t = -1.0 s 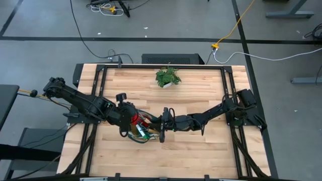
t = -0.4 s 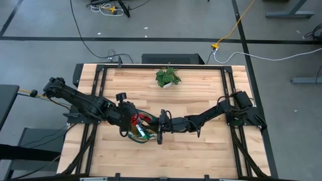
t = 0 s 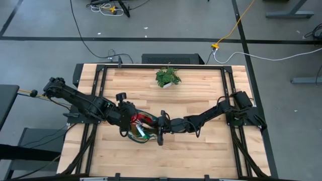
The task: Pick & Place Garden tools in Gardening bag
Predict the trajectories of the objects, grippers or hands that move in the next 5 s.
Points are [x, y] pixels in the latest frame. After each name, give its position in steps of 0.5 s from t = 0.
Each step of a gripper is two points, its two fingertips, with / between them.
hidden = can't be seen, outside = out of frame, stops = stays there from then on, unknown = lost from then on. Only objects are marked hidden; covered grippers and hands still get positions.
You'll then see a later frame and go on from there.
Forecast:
robot's left gripper: [134, 108]/[135, 113] [134, 108]/[135, 113] [136, 105]/[137, 111] [135, 101]/[137, 106] [132, 99]/[133, 105] [131, 103]/[131, 108] [131, 103]/[132, 108] [131, 100]/[132, 105] [132, 103]/[133, 107] stops
robot's right gripper: [146, 129]/[147, 125] [146, 128]/[147, 123] [156, 120]/[157, 116] [173, 113]/[173, 110] [191, 103]/[191, 101] [192, 103]/[193, 101] [192, 101]/[192, 99] [194, 96]/[194, 94] [194, 95]/[194, 93] [195, 98]/[195, 96] [195, 98]/[195, 96]

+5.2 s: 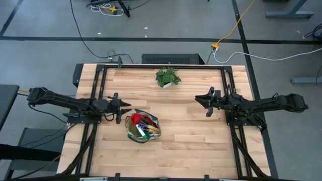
robot's left gripper: [131, 105]/[132, 109] [130, 108]/[131, 112] [130, 107]/[131, 111] [126, 99]/[126, 103] [125, 92]/[126, 95] [123, 87]/[125, 90] [125, 93]/[126, 96] [126, 97]/[126, 100] stops
robot's right gripper: [195, 98]/[195, 96] [197, 97]/[197, 95] [208, 91]/[208, 89] stops

